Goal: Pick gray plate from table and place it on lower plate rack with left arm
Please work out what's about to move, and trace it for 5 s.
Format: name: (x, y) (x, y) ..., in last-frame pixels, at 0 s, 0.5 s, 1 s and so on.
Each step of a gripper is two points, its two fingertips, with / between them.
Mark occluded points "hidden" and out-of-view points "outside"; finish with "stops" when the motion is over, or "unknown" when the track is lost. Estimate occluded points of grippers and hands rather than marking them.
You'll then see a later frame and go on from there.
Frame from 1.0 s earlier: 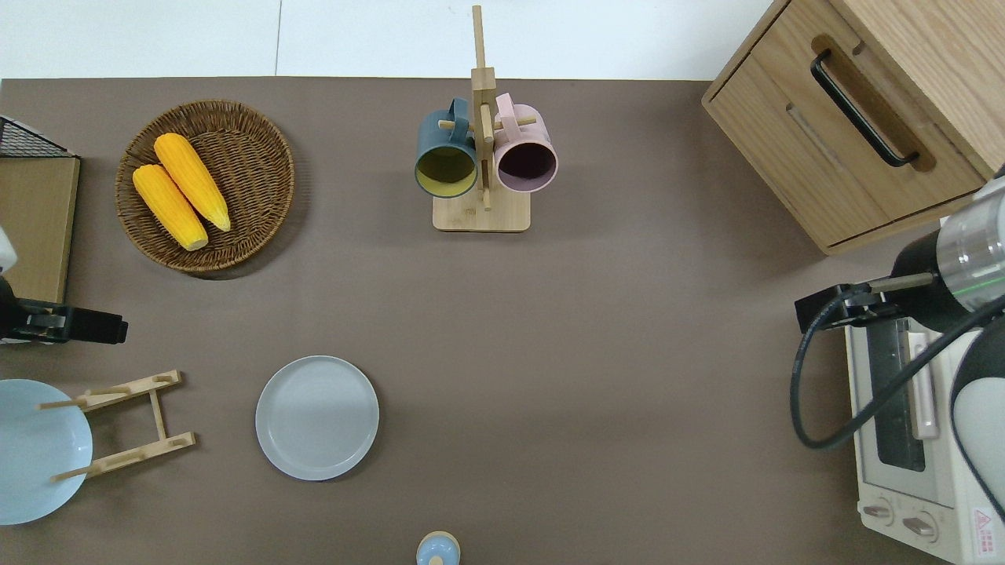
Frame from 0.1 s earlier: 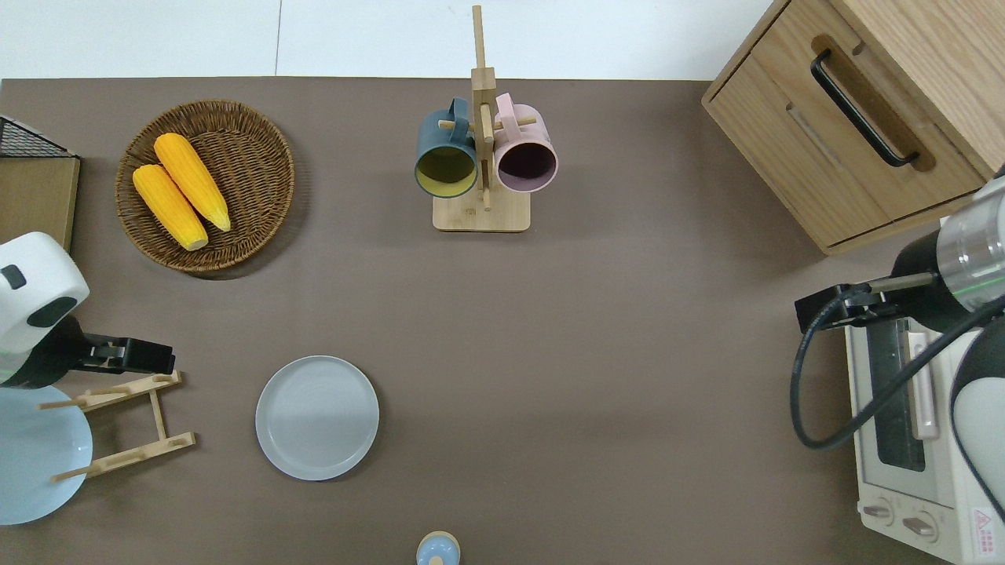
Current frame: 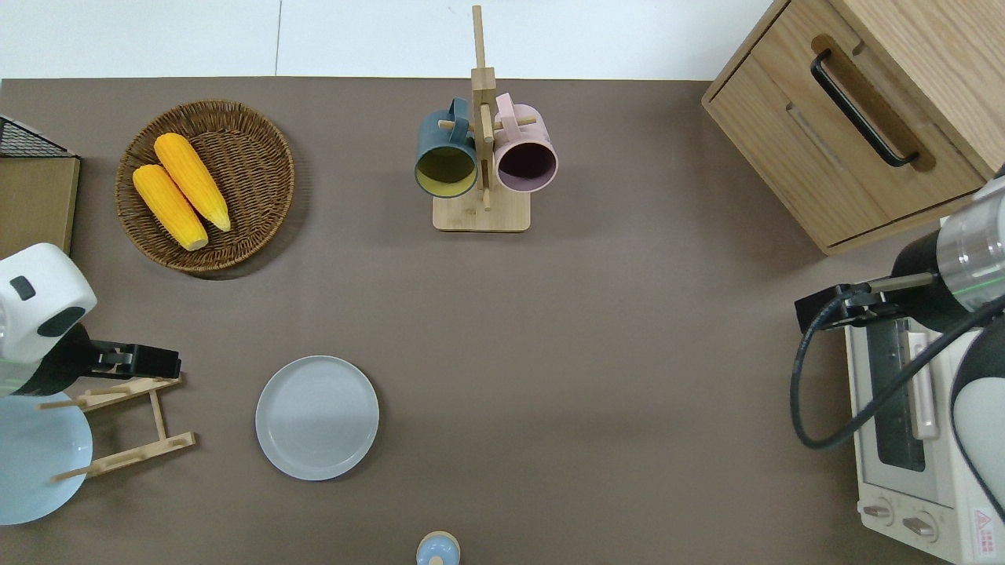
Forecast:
gray plate: (317, 417) (317, 417) (317, 417) (314, 417) (311, 416) (310, 412) (298, 396) (258, 394) (186, 411) (114, 429) (59, 435)
left gripper: (179, 363)/(181, 367) (248, 387)/(248, 392) (276, 411)/(276, 416) (275, 412)/(275, 417) (273, 413)/(273, 417) (271, 410)/(271, 413) (252, 391)/(252, 395) (209, 381)/(209, 384) (148, 392)/(148, 396) (86, 404)/(86, 409) (46, 407)/(46, 411)

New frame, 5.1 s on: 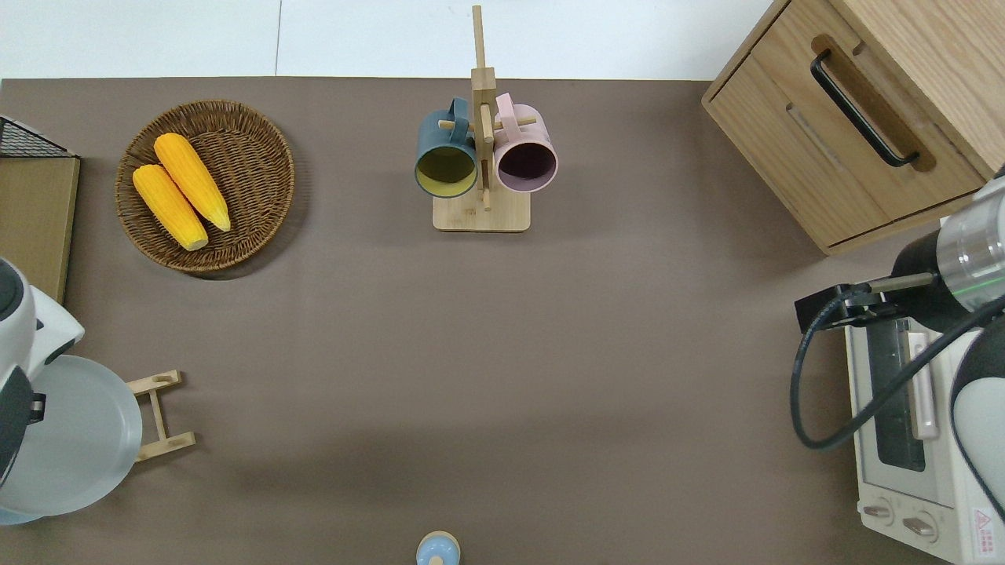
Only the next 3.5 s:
gray plate: (53, 435) (63, 425) (88, 427) (104, 422) stops
left gripper: (42, 406)/(42, 411) (59, 394)/(57, 398) (93, 388)/(91, 392) (112, 378)/(110, 383) (121, 378)/(118, 383) (147, 365)/(142, 374) (173, 351)/(167, 365) (198, 339)/(190, 356)

